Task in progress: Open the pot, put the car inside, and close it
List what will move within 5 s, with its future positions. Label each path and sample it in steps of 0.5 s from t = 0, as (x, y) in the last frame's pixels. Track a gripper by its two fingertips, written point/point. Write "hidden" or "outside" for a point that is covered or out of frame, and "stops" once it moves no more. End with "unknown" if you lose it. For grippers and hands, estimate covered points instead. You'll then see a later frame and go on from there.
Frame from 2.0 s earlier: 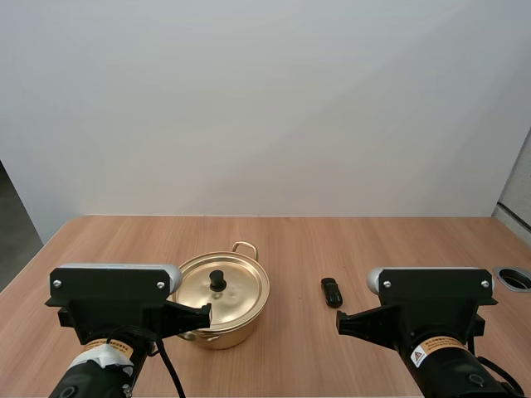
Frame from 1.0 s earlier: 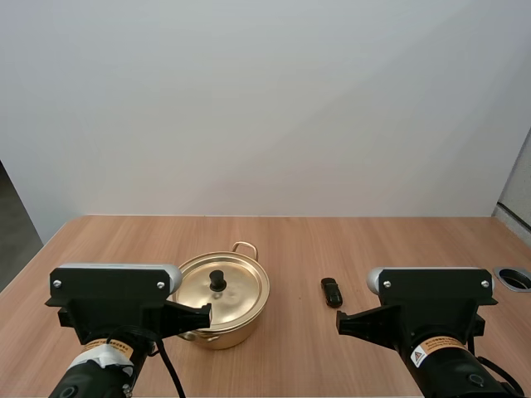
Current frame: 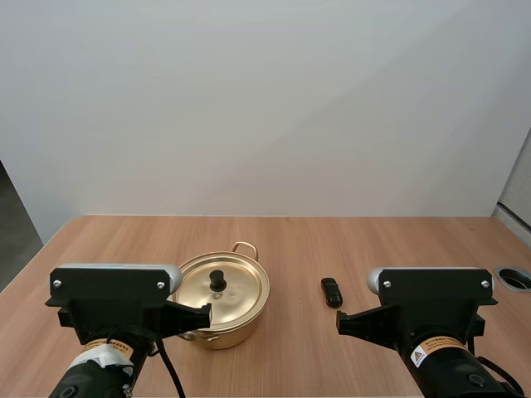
gold pot lid with black knob: (217, 291) (217, 291) (217, 291) (217, 291) (217, 291) (217, 291) (217, 291) (217, 291) (220, 265) (217, 129) (197, 63)
robot's left gripper: (161, 278)/(161, 278) (164, 277)/(164, 277) (119, 193)/(119, 193) (151, 170)/(151, 170) (205, 226)/(214, 230) (207, 244)/(233, 255) (203, 259)/(228, 268) (204, 270)/(228, 278) (212, 261)/(225, 267) (217, 111)/(236, 116) (154, 7)/(184, 12)
robot's right gripper: (388, 294)/(388, 294) (387, 293)/(387, 293) (435, 240)/(435, 240) (443, 245)/(443, 245) (387, 247)/(387, 247) (382, 247)/(382, 247) (383, 247)/(383, 247) (384, 247)/(384, 247) (382, 247)/(382, 247) (357, 214)/(369, 210) (337, 244)/(364, 238)

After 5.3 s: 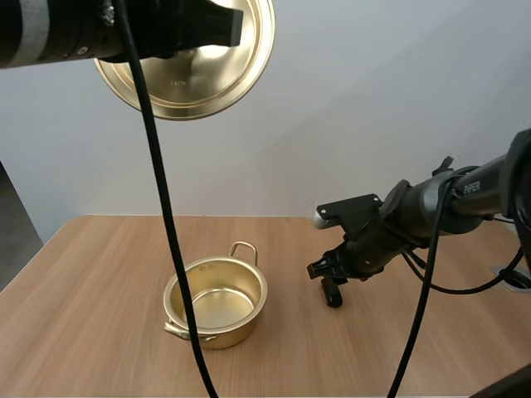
gold pot lid with black knob: (183, 38) (185, 42) (182, 42) (177, 43) (175, 45) (175, 47) (181, 101) (194, 210) (203, 272) (208, 282) (211, 287)
black toy car: (331, 293) (331, 293) (331, 291) (263, 271) (217, 265) (217, 294) (207, 318) (207, 318) (207, 318) (207, 318) hidden
robot's left gripper: (159, 9)/(188, 14) (163, 14)/(192, 20) (159, 15)/(188, 20) (158, 15)/(187, 20) (156, 19)/(185, 21) (155, 22)/(184, 25) (161, 61)/(186, 64) (187, 226)/(203, 229) (203, 259)/(216, 264) (205, 267)/(217, 273) (210, 271)/(222, 278)
robot's right gripper: (328, 278)/(353, 272) (325, 288)/(349, 281) (326, 301)/(342, 296) (284, 253)/(299, 247) (202, 287)/(216, 277) (222, 295)/(241, 278) (277, 230)/(277, 230) (368, 199)/(368, 199) stops

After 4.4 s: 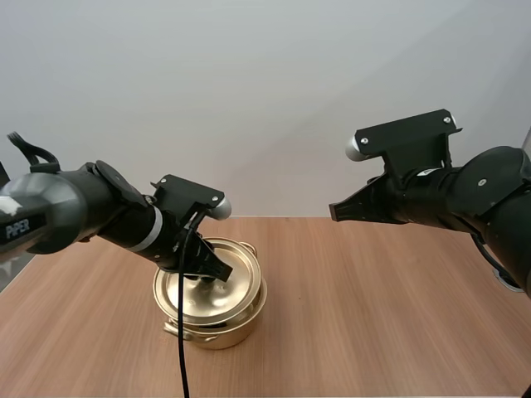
gold pot lid with black knob: (207, 281) (210, 286) (213, 290) stops
robot's left gripper: (203, 262)/(216, 269) (210, 271)/(222, 278) (202, 263)/(233, 280) (200, 191)/(241, 209) (144, 202)/(199, 217) (125, 255)/(179, 260) (132, 281)/(184, 280) (144, 282)/(150, 282) stops
robot's right gripper: (369, 196)/(369, 196) (369, 196)/(369, 196) (369, 196)/(369, 196) (355, 204)/(355, 204) (340, 185)/(340, 185) (345, 216)/(345, 216) (345, 215)/(345, 215) (350, 210)/(350, 210) (338, 230)/(338, 230) (360, 269)/(360, 269) (389, 274)/(389, 274)

